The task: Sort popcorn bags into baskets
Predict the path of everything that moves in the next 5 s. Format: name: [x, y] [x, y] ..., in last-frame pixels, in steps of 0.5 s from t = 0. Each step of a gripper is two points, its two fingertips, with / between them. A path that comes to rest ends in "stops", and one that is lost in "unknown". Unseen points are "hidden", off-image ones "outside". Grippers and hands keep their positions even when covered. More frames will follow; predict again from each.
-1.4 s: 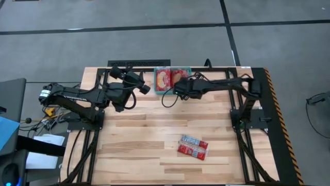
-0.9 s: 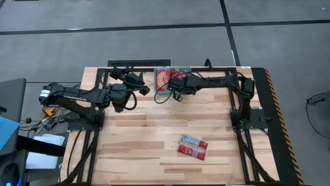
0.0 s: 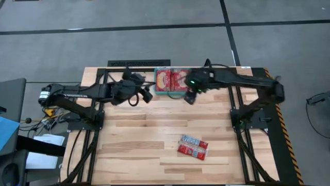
robot's left gripper: [147, 76]/[152, 82] [168, 104]/[171, 109] [171, 114]/[175, 118] [170, 120]/[173, 126] [170, 121]/[173, 126] [171, 121]/[173, 127] [176, 127]/[177, 132] [182, 135]/[182, 135] [185, 136]/[185, 136] [181, 130]/[181, 130] [177, 119]/[177, 119]
robot's right gripper: [185, 93]/[189, 86] [208, 120]/[212, 112] [210, 146]/[213, 137] [203, 161]/[201, 151] [199, 160]/[199, 149] [201, 162]/[201, 151] [205, 159]/[205, 149] [207, 159]/[209, 149] [205, 162]/[208, 152] [205, 161]/[207, 151] [203, 157]/[206, 147]

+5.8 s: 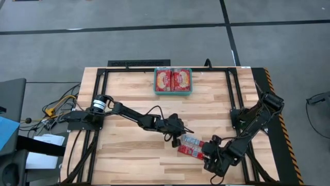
red popcorn bag: [193, 148] [193, 148] [193, 148] [193, 148] [191, 145] [184, 137] [181, 134] [179, 132] stops
robot's left gripper: [186, 133]/[186, 133] [186, 133]/[186, 133] [186, 134]/[186, 134] [186, 139]/[186, 139] [183, 143]/[183, 143] [175, 125]/[175, 125] [171, 125]/[171, 125] stops
robot's right gripper: [202, 157]/[205, 148] [201, 157]/[204, 148] [201, 157]/[204, 147] [201, 156]/[204, 147] [199, 155]/[203, 146] [198, 152]/[202, 143] [188, 146]/[187, 136] [188, 148]/[185, 139] [186, 145]/[184, 136] [186, 148]/[184, 139] [184, 146]/[182, 137]

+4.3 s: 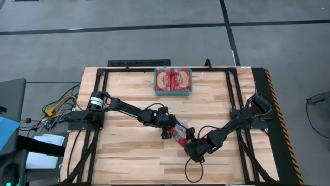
red popcorn bag: [179, 132] [179, 132] [179, 132] [174, 131] [167, 129] [168, 116] [174, 94] [178, 76] [177, 75] [179, 76] [179, 77]
robot's left gripper: [171, 124]/[171, 124] [171, 124]/[171, 124] [171, 125]/[171, 125] [173, 126]/[173, 126] [171, 108]/[171, 108] [144, 87]/[144, 87] [135, 85]/[135, 85] [139, 86]/[139, 86] [139, 87]/[139, 87] [138, 87]/[138, 87] [139, 91]/[139, 91]
robot's right gripper: [187, 150]/[185, 140] [184, 145]/[182, 136] [184, 144]/[182, 135] [185, 138]/[185, 138] [177, 142]/[177, 142] [168, 111]/[168, 111] [173, 81]/[173, 81] [181, 79]/[181, 79] [180, 81]/[181, 81] [179, 82]/[185, 81] [182, 85]/[188, 82]

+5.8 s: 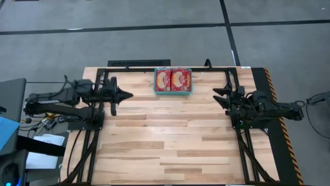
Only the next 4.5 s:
robot's left gripper: [134, 94]/[134, 94] [132, 103]/[132, 103] stops
robot's right gripper: [213, 96]/[213, 89] [208, 102]/[208, 95] stops

